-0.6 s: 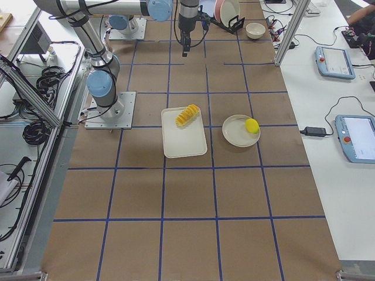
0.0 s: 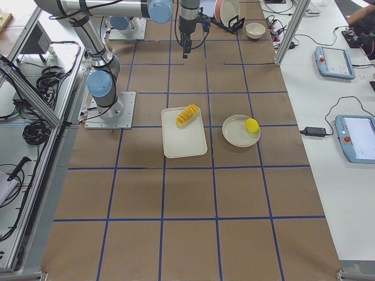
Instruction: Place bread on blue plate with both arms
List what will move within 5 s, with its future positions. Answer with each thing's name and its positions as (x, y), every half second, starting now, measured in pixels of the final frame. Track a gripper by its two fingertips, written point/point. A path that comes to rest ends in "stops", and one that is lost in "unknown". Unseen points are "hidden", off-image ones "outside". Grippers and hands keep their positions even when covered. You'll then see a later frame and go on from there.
yellow ridged bread: (187, 115) (187, 115) (187, 115) (187, 115) (187, 115) (187, 114) (187, 111) (183, 87) (180, 61) (177, 43) (177, 43)
left gripper: (185, 59)/(186, 54) (190, 76)/(190, 72) (196, 93)/(194, 89) (198, 104)/(194, 100) (198, 113)/(193, 107) (197, 112)/(193, 107) (195, 108)/(193, 103) (192, 85)/(191, 80) (188, 60)/(189, 55) (185, 42)/(188, 38) (185, 42)/(188, 38)

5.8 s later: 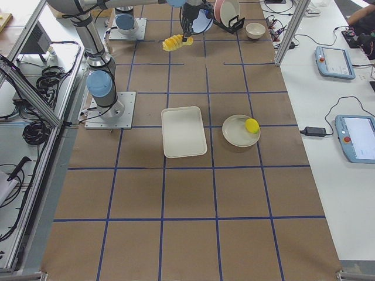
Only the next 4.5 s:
yellow ridged bread: (177, 43) (181, 44) (184, 45) (190, 48) (198, 54) (205, 58) (209, 60) (210, 60) stops
blue plate: (201, 21) (202, 36) (203, 50) (203, 59) stops
left gripper: (185, 42)/(187, 38) (188, 43)/(191, 39) (192, 44)/(195, 40) (197, 47)/(199, 43) (206, 53)/(205, 48) (213, 56)/(210, 52) (218, 57)/(214, 52) (215, 59)/(212, 54) (207, 62)/(207, 57) (202, 64)/(203, 59)
right gripper: (199, 12)/(201, 10) (201, 25)/(202, 24) (202, 39)/(203, 37) (204, 46)/(204, 44) (205, 42)/(205, 40) (206, 39)/(206, 36) (206, 36)/(206, 33) outside outside outside

